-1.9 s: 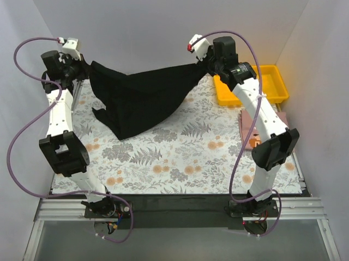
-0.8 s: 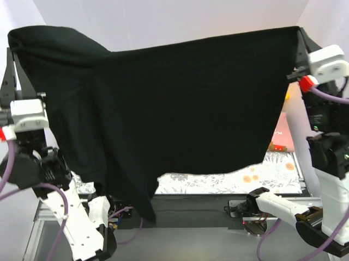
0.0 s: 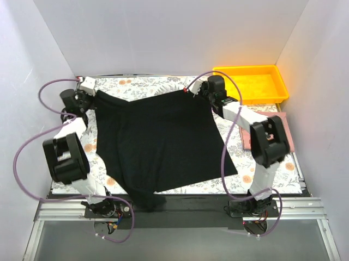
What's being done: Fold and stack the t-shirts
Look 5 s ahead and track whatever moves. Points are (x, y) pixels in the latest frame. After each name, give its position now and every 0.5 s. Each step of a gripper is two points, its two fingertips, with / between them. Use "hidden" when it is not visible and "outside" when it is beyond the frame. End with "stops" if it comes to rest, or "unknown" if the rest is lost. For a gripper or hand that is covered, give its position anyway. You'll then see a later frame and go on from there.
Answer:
black t-shirt: (158, 142) (158, 134) (157, 128) (157, 128) (157, 126) (159, 120) (159, 118) (159, 118) (157, 120) stops
robot's left gripper: (96, 95)/(96, 95) (101, 85)/(101, 85) (98, 82)/(105, 84) (111, 129)/(115, 130) (105, 144)/(107, 144) (93, 120)/(97, 121) (115, 142)/(118, 144) (119, 159)/(121, 160) (98, 163)/(100, 164) (105, 156)/(109, 161) (113, 167)/(116, 173)
robot's right gripper: (204, 86)/(204, 86) (203, 79)/(203, 79) (204, 87)/(213, 73) (204, 120)/(210, 110) (211, 137)/(215, 130) (212, 129)/(217, 123) (209, 131)/(214, 124) (213, 146)/(218, 140) (214, 146)/(219, 140) (217, 145)/(221, 137) (220, 153)/(224, 146)

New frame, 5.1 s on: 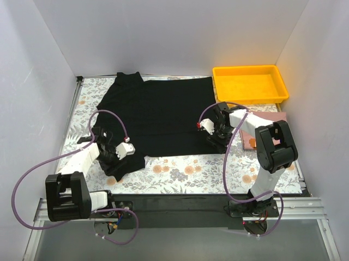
robot's left gripper: (113, 168)/(116, 175) (113, 170)/(115, 178) (113, 156)/(117, 162) (113, 160)/(116, 166) (113, 160)/(117, 166) (112, 159)/(115, 165) (110, 159)/(114, 164) (111, 165)/(112, 167) (107, 169)/(107, 169) (104, 143)/(104, 143) (108, 128)/(108, 128)
robot's right gripper: (220, 153)/(224, 146) (222, 155)/(225, 145) (222, 155)/(225, 146) (223, 155)/(225, 147) (222, 154)/(223, 146) (224, 151)/(225, 150) (224, 151)/(224, 151) (224, 151)/(224, 151) (227, 157)/(227, 157) (225, 145)/(225, 145) (224, 135)/(224, 135)

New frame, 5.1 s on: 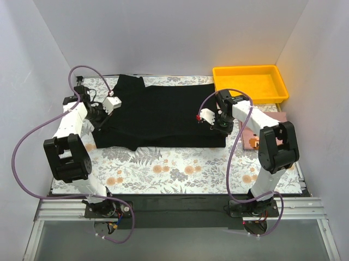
robot's left gripper: (108, 128)/(108, 128) (111, 121)/(111, 121) (111, 117)/(111, 117) (113, 116)/(113, 116) (111, 116)/(112, 118) (97, 128)/(103, 130) (99, 131)/(105, 132) (101, 132)/(106, 133) (104, 134)/(105, 134) (101, 135)/(101, 135) (102, 149)/(102, 149)
robot's right gripper: (224, 135)/(224, 135) (223, 130)/(223, 130) (223, 127)/(223, 127) (222, 126)/(222, 126) (221, 127)/(223, 122) (222, 132)/(225, 126) (220, 142)/(223, 136) (220, 142)/(222, 137) (221, 140)/(221, 140) (224, 141)/(224, 141) (225, 147)/(225, 147)

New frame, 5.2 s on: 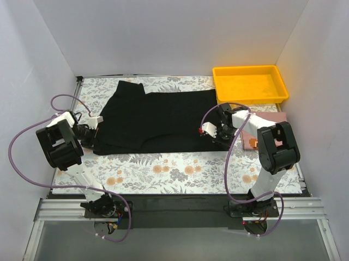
robot's left gripper: (101, 152)/(101, 152) (96, 148)/(101, 150) (120, 136)/(127, 142) (134, 148)/(141, 154) (138, 148)/(138, 148) (143, 134)/(144, 135) (114, 126)/(120, 127) (112, 144)/(117, 142) (114, 146)/(118, 145) (113, 146)/(117, 145) (110, 144)/(114, 143)
robot's right gripper: (226, 150)/(226, 150) (225, 155)/(227, 148) (216, 146)/(218, 142) (215, 147)/(217, 144) (216, 148)/(218, 145) (215, 148)/(217, 146) (205, 140)/(207, 136) (201, 144)/(203, 141) (202, 146)/(204, 142) stops

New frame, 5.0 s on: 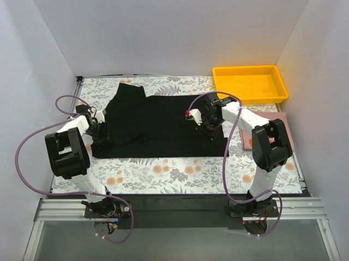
black t-shirt: (158, 125) (158, 125) (158, 125) (158, 125) (158, 125) (158, 129) (157, 135) (157, 135) (157, 135) (157, 136) (156, 141)
robot's left gripper: (111, 144)/(114, 143) (113, 143)/(116, 143) (116, 139)/(116, 139) (120, 118)/(122, 117) (113, 124)/(117, 124) (111, 150)/(114, 150) (105, 117)/(115, 118) (109, 115)/(117, 114) (110, 139)/(116, 139) (107, 156)/(112, 156) (101, 145)/(109, 146)
robot's right gripper: (203, 147)/(205, 143) (203, 147)/(205, 143) (204, 148)/(206, 144) (205, 149)/(207, 145) (207, 148)/(209, 144) (209, 155)/(211, 151) (206, 123)/(210, 116) (209, 117)/(213, 112) (213, 153)/(215, 149) (214, 163)/(216, 160) (209, 160)/(212, 155)

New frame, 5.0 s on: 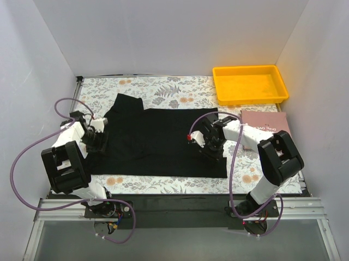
robot's left gripper: (103, 155)/(110, 155) (101, 108)/(109, 108) (104, 106)/(112, 105) (105, 109)/(113, 107) (106, 110)/(114, 109) (107, 109)/(114, 108) (107, 109)/(114, 108) (105, 107)/(113, 106) (108, 107)/(117, 106) (119, 100)/(123, 100) (121, 99)/(121, 99)
robot's right gripper: (211, 166)/(213, 161) (211, 115)/(215, 111) (213, 110)/(216, 107) (213, 112)/(217, 108) (212, 108)/(217, 105) (214, 109)/(220, 107) (214, 110)/(220, 108) (214, 107)/(215, 107) stops

